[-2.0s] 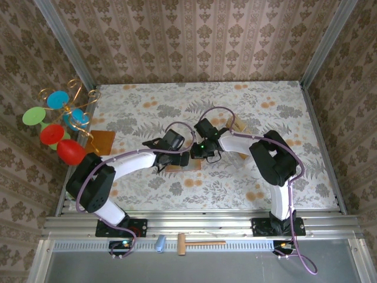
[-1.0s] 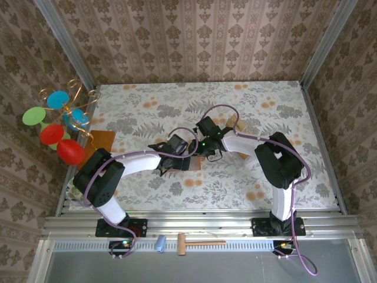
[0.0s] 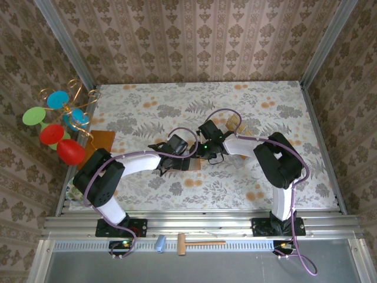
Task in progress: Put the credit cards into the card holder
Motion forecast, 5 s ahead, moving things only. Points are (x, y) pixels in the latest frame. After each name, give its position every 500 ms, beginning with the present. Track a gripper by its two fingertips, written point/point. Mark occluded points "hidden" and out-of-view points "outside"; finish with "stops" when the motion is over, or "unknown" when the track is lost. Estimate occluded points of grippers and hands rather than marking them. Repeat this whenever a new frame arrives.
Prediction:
brown card holder with clear sleeves: (183, 160) (183, 161) (180, 162) (179, 163) (175, 164) (174, 165) (174, 165) (174, 165) (174, 164) (176, 164) (182, 160)
robot's left gripper: (165, 159)/(184, 163) (164, 159)/(184, 163) (162, 156)/(182, 159) (149, 158)/(170, 158) (141, 156)/(161, 154) (133, 153)/(154, 149) (132, 153)/(151, 148) (134, 158)/(154, 153) (138, 160)/(157, 156) (141, 160)/(160, 157) (149, 158)/(169, 156)
robot's right gripper: (191, 156)/(197, 156) (187, 154)/(193, 156) (186, 155)/(192, 156) (184, 158)/(190, 159) (174, 159)/(181, 160) (162, 163)/(169, 164) (160, 167)/(167, 167) (162, 161)/(170, 161) (174, 162)/(175, 162) (181, 163)/(182, 163) (188, 158)/(189, 158)

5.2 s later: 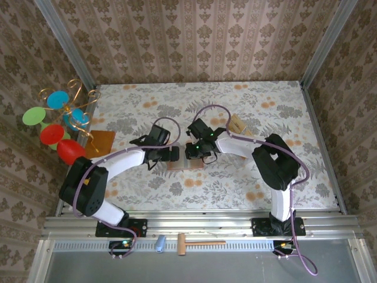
gold credit card: hidden hidden hidden (222, 139) (222, 139) (222, 139) (222, 139) (222, 139) (222, 139) (221, 137) (216, 132)
robot's left gripper: (155, 154)/(174, 154) (156, 153)/(175, 155) (153, 157)/(173, 159) (152, 153)/(173, 154) (149, 138)/(170, 133) (148, 135)/(168, 121) (154, 132)/(172, 115) (160, 129)/(178, 112) (164, 126)/(181, 109) (167, 127)/(185, 110) (155, 140)/(174, 126)
robot's right gripper: (188, 156)/(190, 156) (195, 159)/(197, 159) (197, 160)/(198, 160) (197, 145)/(202, 145) (215, 136)/(223, 135) (218, 136)/(225, 134) (219, 138)/(226, 136) (222, 136)/(222, 135) (221, 136)/(222, 136) (221, 134)/(221, 134) (217, 126)/(217, 126)

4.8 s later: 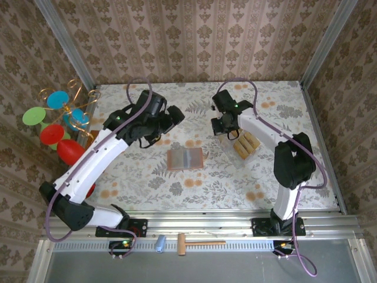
gold credit card: (219, 134) (212, 129) (197, 141) (190, 150) (189, 152) (190, 154) (192, 155) (194, 156) (191, 154) (187, 151) (185, 150)
robot's left gripper: (161, 133)/(179, 118) (144, 139)/(162, 127) (143, 136)/(161, 129) (156, 147)/(176, 148) (157, 153)/(176, 157) (157, 156)/(176, 160) (156, 157)/(175, 161) (154, 158)/(173, 162) (154, 159)/(173, 162) (152, 159)/(171, 162) (150, 160)/(170, 163)
robot's right gripper: (219, 129)/(220, 129) (213, 126)/(213, 126) (198, 136)/(199, 136) (192, 147)/(192, 147) (192, 150)/(193, 150) (193, 152)/(194, 152) (197, 154)/(198, 154) (198, 152)/(198, 152) (195, 150)/(195, 151) (191, 147)/(191, 147) (189, 147)/(190, 147)

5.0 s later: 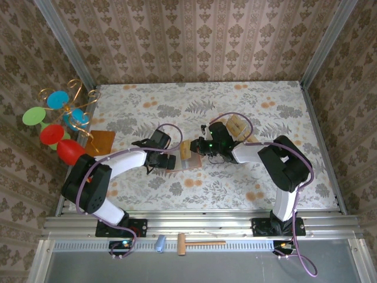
gold credit card: (185, 150) (184, 150) (184, 150) (184, 151) (184, 154) (185, 157) (185, 158) (184, 159) (182, 159) stops
robot's right gripper: (189, 147)/(190, 147) (189, 147)/(189, 147) (189, 147)/(189, 147) (188, 148)/(188, 148) (189, 151)/(189, 152) (189, 155)/(190, 155) (190, 156)/(190, 156) (188, 157)/(188, 157) (186, 156)/(186, 156) (183, 154)/(188, 156) (186, 153)/(194, 156)

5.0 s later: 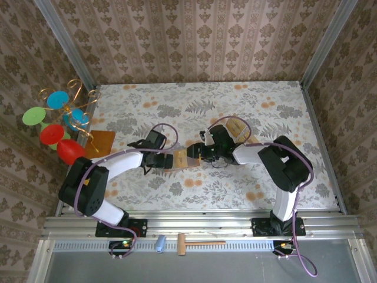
gold credit card: (181, 159) (181, 159) (181, 159) (181, 159) (180, 159) (177, 159) (174, 160) (173, 160) (175, 159) stops
robot's left gripper: (148, 160)/(168, 162) (140, 153)/(160, 152) (136, 161)/(156, 160) (137, 164)/(157, 164) (138, 163)/(158, 163) (139, 163)/(159, 163) stops
robot's right gripper: (186, 154)/(194, 156) (191, 149)/(194, 149) (189, 156)/(189, 156) (189, 157)/(190, 157) (187, 156)/(188, 156) (184, 157)/(184, 157) (179, 157)/(180, 157) (176, 157)/(176, 157) (180, 155)/(180, 155) (181, 155)/(181, 155) (180, 158)/(181, 158)

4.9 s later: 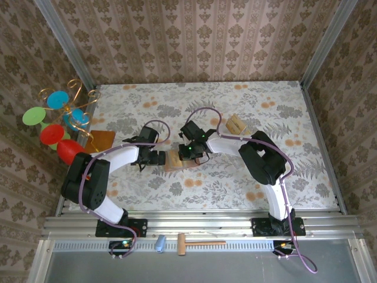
gold credit card: (177, 159) (174, 159) (173, 160) (172, 160) (172, 160) (172, 160) (172, 160) (171, 160) (170, 161) (172, 161) (175, 161)

